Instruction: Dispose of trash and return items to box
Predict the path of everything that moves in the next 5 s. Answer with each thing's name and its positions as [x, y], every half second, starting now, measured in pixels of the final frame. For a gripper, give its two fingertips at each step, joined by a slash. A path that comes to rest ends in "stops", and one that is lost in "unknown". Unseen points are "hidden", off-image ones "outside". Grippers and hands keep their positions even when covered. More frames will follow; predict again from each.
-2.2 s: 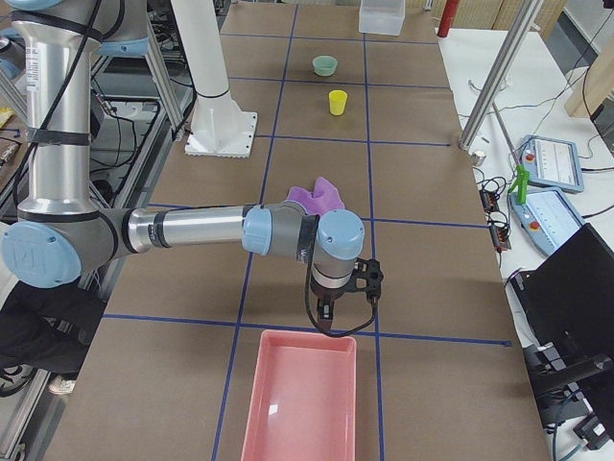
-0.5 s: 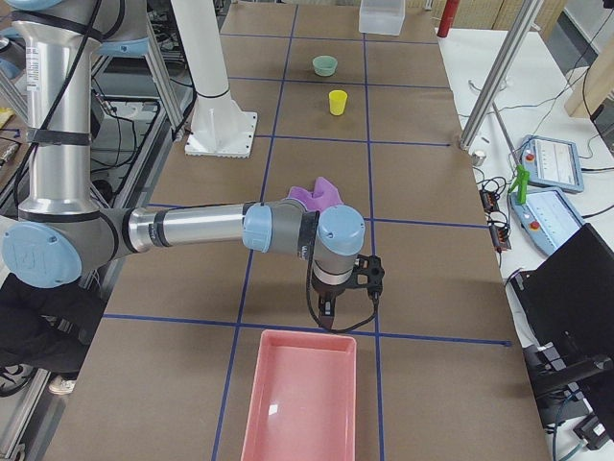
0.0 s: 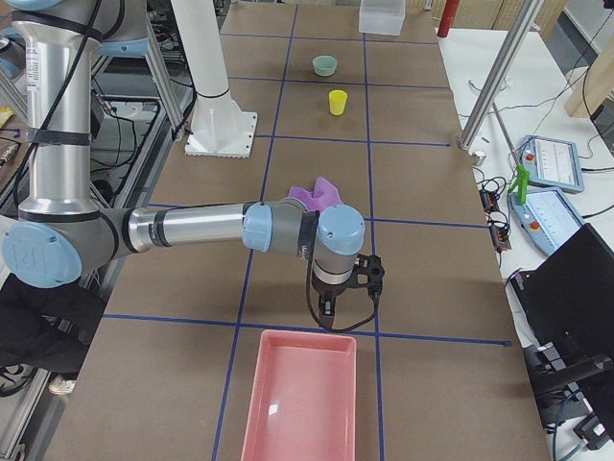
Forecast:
pale green bowl: [325, 65] [325, 65] [325, 65] [325, 65] [325, 65] [325, 65] [330, 59] [346, 38] [363, 17] [378, 1] [378, 6]
robot's left gripper: outside outside [349, 2]/[349, 10] [335, 22]/[336, 30] [328, 45]/[330, 52] [327, 53]/[328, 60] [325, 59]/[326, 60] [326, 45]/[326, 45] [350, 15]/[350, 15] outside outside
robot's right gripper: [325, 286]/[324, 321] [325, 286]/[324, 321] [325, 286]/[324, 321] [325, 286]/[324, 321] [325, 286]/[324, 320] [325, 285]/[324, 319] [324, 284]/[324, 319] [325, 282]/[325, 316] [327, 279]/[328, 313] [328, 274]/[329, 307] [330, 267]/[331, 300]

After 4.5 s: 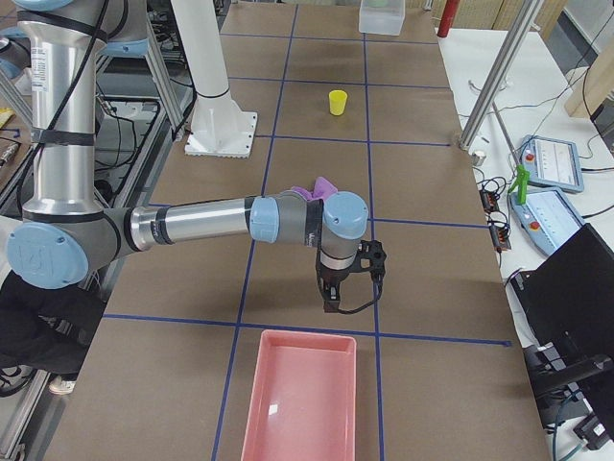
pale green bowl: [378, 1] [378, 6] [379, 11] [378, 13] stops
robot's left gripper: outside outside outside outside outside outside [371, 15]/[381, 20] [365, 33]/[374, 38] [364, 34]/[374, 39] [360, 43]/[369, 49] [347, 61]/[355, 67]
robot's right gripper: [328, 274]/[329, 308] [330, 268]/[331, 300] [330, 266]/[331, 299] [331, 264]/[332, 296] [329, 245]/[330, 275] [333, 225]/[332, 253] [332, 202]/[331, 226] [323, 190]/[322, 210] [319, 192]/[319, 211] [323, 198]/[323, 205] [331, 194]/[331, 194]

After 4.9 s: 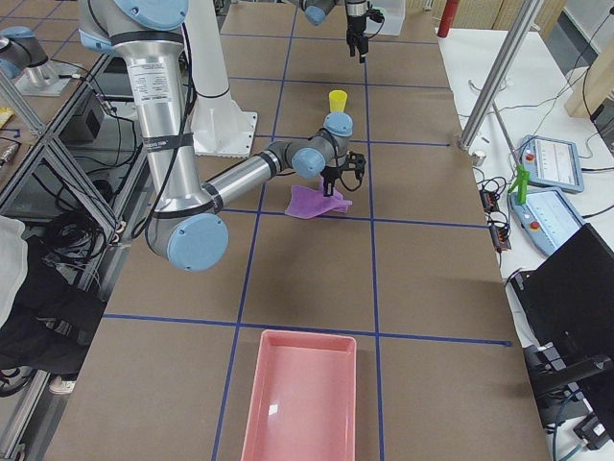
yellow cup: [338, 102] [338, 102] [338, 102] [336, 102] [335, 101] [343, 90] [361, 53] [380, 16] hidden hidden hidden
purple cloth: [317, 201] [335, 201] [354, 201] [362, 213] [359, 235] [350, 267] [335, 322] [321, 376] [312, 410] [307, 431] [307, 431]
robot's left gripper: [350, 57]/[359, 64] [336, 74]/[343, 81] [329, 84]/[334, 91] [328, 90]/[332, 97] [331, 94]/[331, 95] [344, 75]/[345, 75] [366, 36]/[366, 36] outside outside outside outside
robot's right gripper: [328, 195]/[328, 196] [344, 188]/[343, 189] [356, 187]/[356, 188] [359, 196]/[359, 197] [353, 225]/[353, 226] [338, 264]/[338, 265] [323, 317]/[323, 319] [313, 375]/[313, 377] [307, 413]/[307, 418] [320, 384]/[323, 418] [344, 335]/[346, 376]

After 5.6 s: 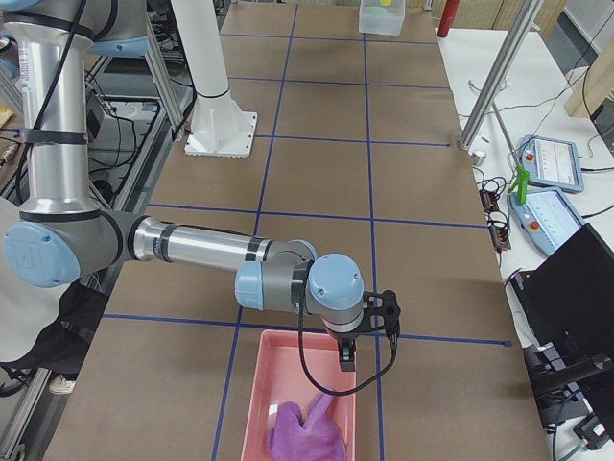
yellow cup: [386, 0] [381, 11] [378, 17] stops
robot's left gripper: outside outside/[376, 0] [372, 0]/[376, 3] outside outside outside outside stops
robot's right gripper: [348, 320]/[350, 360] [347, 318]/[349, 358] [344, 316]/[346, 355] [343, 306]/[343, 344] [337, 303]/[336, 342] [335, 301]/[332, 338] [338, 283]/[333, 317] [336, 278]/[330, 311] [330, 277]/[324, 310] stops

